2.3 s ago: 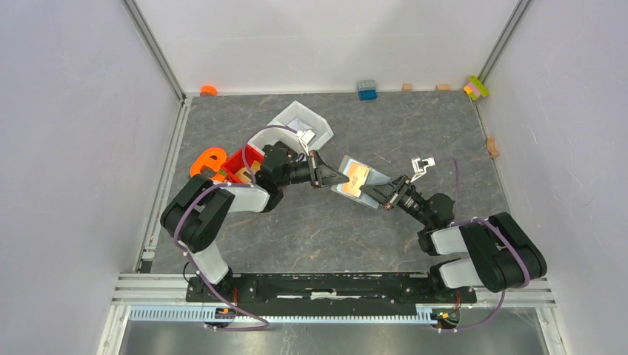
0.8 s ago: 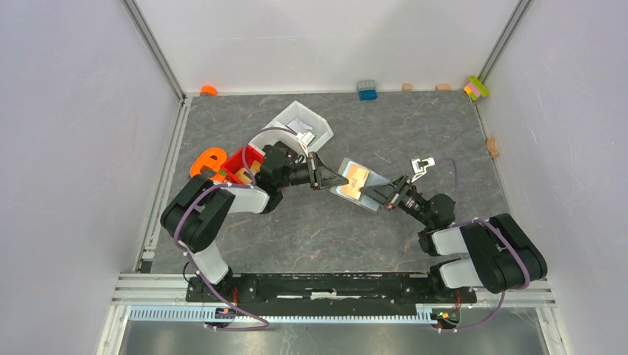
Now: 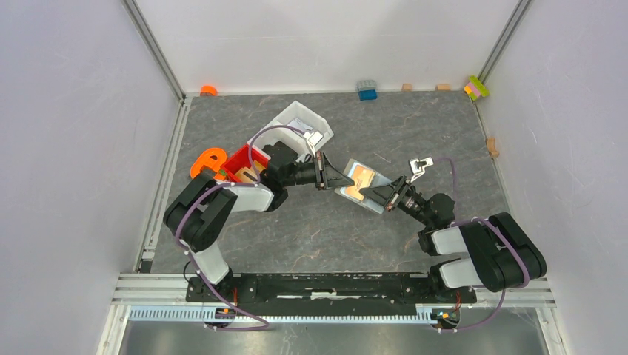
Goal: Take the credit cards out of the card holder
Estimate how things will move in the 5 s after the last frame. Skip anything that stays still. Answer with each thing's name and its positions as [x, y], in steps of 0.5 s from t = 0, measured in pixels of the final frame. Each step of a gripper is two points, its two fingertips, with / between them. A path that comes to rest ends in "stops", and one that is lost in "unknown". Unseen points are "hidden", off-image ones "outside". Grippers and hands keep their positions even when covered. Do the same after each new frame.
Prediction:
blue-grey card holder: [364, 186] [363, 185] [362, 184] [358, 182] [351, 180] [346, 180] [341, 186] [339, 193] stops
orange credit card: [359, 182] [358, 181] [357, 181] [357, 179] [358, 177] [359, 175] [357, 176] [352, 176] [347, 177] [337, 176] [293, 163]
robot's left gripper: [354, 183]/[354, 183] [352, 181]/[352, 181] [349, 179]/[349, 179] [344, 176]/[344, 176] [338, 173]/[338, 173] [337, 175]/[337, 175] [331, 180]/[337, 177] [325, 171]/[335, 170] [340, 178]/[344, 179] [337, 175]/[337, 175] [287, 162]/[287, 162]

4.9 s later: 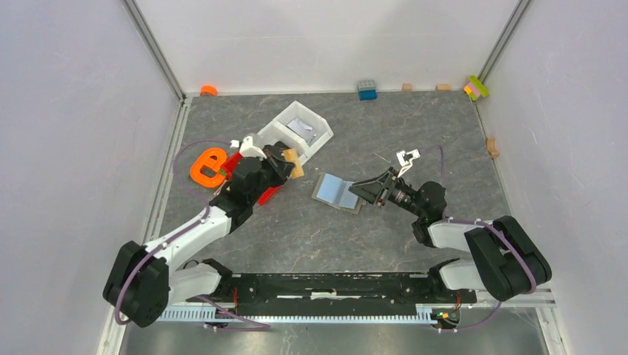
orange credit card: [293, 163] hidden [263, 180] [261, 180] [259, 179] hidden hidden hidden hidden hidden hidden
robot's left gripper: [292, 163]/[292, 163] [259, 170]/[259, 170] [255, 172]/[255, 172] [248, 176]/[261, 166] [270, 166]/[290, 159] [304, 169]/[326, 169] [314, 188]/[335, 188] [318, 187]/[337, 187] [324, 189]/[341, 189] [331, 194]/[344, 194] [334, 195]/[341, 195]
robot's right gripper: [350, 187]/[352, 184] [350, 185]/[352, 182] [350, 186]/[352, 183] [351, 186]/[353, 183] [354, 184]/[367, 182] [359, 184]/[381, 188] [353, 192]/[366, 194] [360, 191]/[360, 191] [353, 188]/[353, 188] [346, 194]/[349, 194] [345, 194]/[351, 193]

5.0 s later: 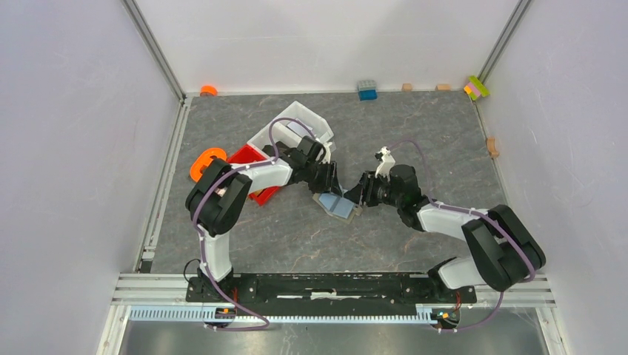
blue-grey card holder: [336, 202] [338, 202] [340, 201] [338, 194] [335, 185] [337, 181] [338, 178] [339, 179] [343, 182] [349, 183] [349, 186]
robot's left gripper: [334, 195]/[341, 195] [334, 197]/[343, 197] [340, 196]/[341, 196] [337, 188]/[338, 188] [333, 179]/[334, 179] [333, 174]/[333, 174] [335, 172]/[335, 172] [336, 173]/[336, 173] [340, 176]/[340, 176] [347, 179]/[348, 179] [347, 182]/[347, 182]
robot's right gripper: [345, 194]/[352, 194] [351, 188]/[370, 187] [361, 192]/[382, 196] [352, 190]/[373, 189] [348, 194]/[366, 190] [352, 192]/[367, 185] [362, 186]/[373, 182] [357, 192]/[367, 186] [352, 195]/[361, 187] [345, 196]/[348, 193] [348, 195]/[354, 191]

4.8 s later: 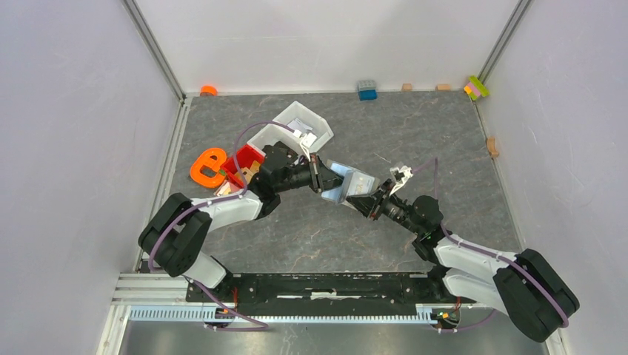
blue-grey card holder: [350, 184] [346, 188] [346, 188] [343, 185] [342, 184] [343, 188] [346, 193] [350, 195] [357, 194] stops
robot's left gripper: [348, 180]/[348, 181] [345, 184]/[345, 184] [344, 184]/[345, 184] [344, 182]/[344, 182] [341, 177]/[341, 177] [345, 182]/[346, 183] [346, 183]/[353, 186] [348, 184]/[360, 189] [350, 188]/[368, 199] [349, 192]/[368, 207] [350, 195]/[365, 206]
robot's right gripper: [347, 196]/[350, 194] [345, 197]/[356, 186] [343, 199]/[354, 187] [343, 197]/[353, 187] [347, 193]/[353, 189] [349, 194]/[357, 190] [353, 192]/[355, 191] [355, 194]/[356, 193] stops

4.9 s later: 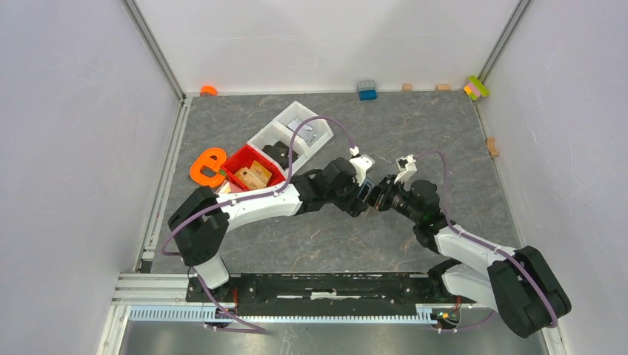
blue-grey card holder: [361, 193] [360, 191] [356, 190] [352, 189] [349, 189] [348, 190] [343, 187] [337, 182] stops
robot's left gripper: [350, 195]/[365, 206] [349, 194]/[364, 205] [346, 190]/[358, 197] [337, 187]/[348, 190] [333, 181]/[343, 182] [344, 184]/[349, 185] [342, 185]/[343, 185] [331, 178]/[331, 178] [332, 175]/[332, 175] [334, 176]/[334, 176] [336, 179]/[337, 179]

